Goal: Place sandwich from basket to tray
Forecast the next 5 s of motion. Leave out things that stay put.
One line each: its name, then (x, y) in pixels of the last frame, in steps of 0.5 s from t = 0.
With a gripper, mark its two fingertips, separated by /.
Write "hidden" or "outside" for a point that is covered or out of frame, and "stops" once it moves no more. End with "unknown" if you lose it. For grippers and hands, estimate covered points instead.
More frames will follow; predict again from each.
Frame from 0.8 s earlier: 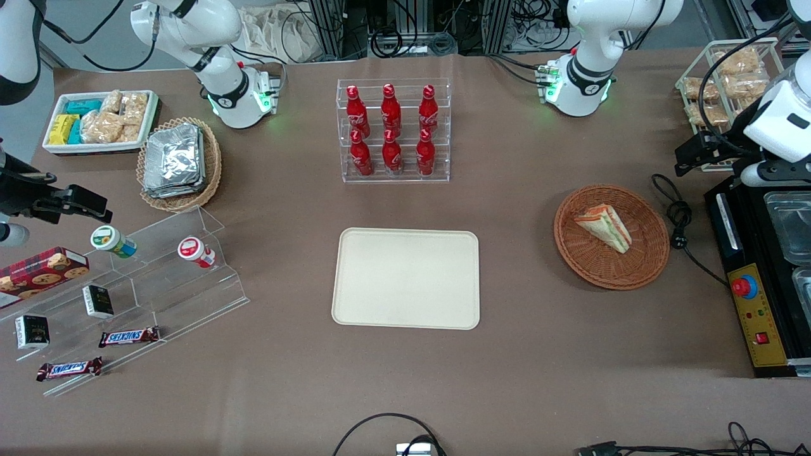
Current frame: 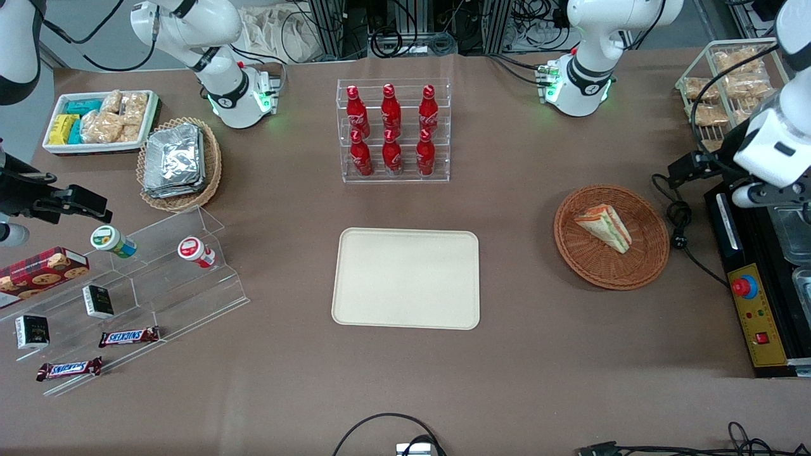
gripper: (671, 185)/(721, 180) (645, 217)/(685, 201) (622, 232)/(651, 211) (609, 236)/(633, 214) (603, 237)/(622, 215) (598, 236)/(617, 213) (595, 233)/(610, 213) (599, 228)/(604, 222) (606, 219)/(613, 214) (609, 213)/(618, 211) (597, 213)/(607, 213)

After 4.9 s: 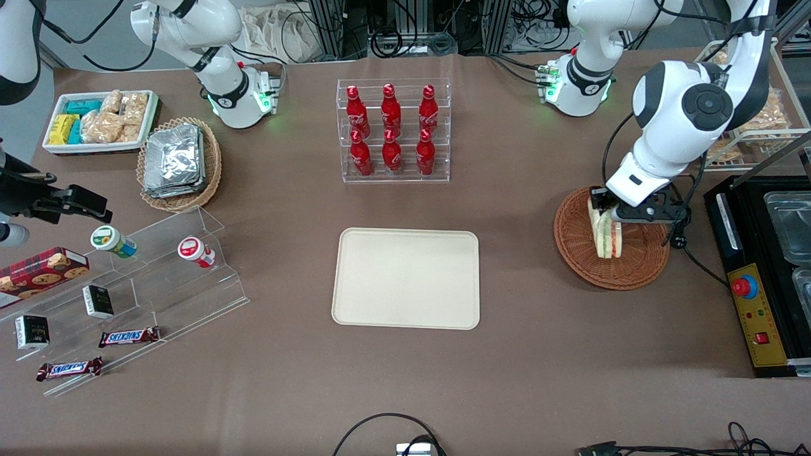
triangular sandwich: (606, 231) (561, 247) (516, 262) (481, 273) (460, 276) (453, 274) stops
gripper: (600, 213)/(611, 213) (556, 220)/(567, 221) (515, 240)/(526, 242) (473, 254)/(483, 255) (451, 257)/(460, 259) (448, 260)/(457, 262) (445, 262)/(459, 264) (436, 266)/(470, 266) (453, 270)/(491, 267) (529, 282)/(572, 270) (574, 282)/(617, 265)

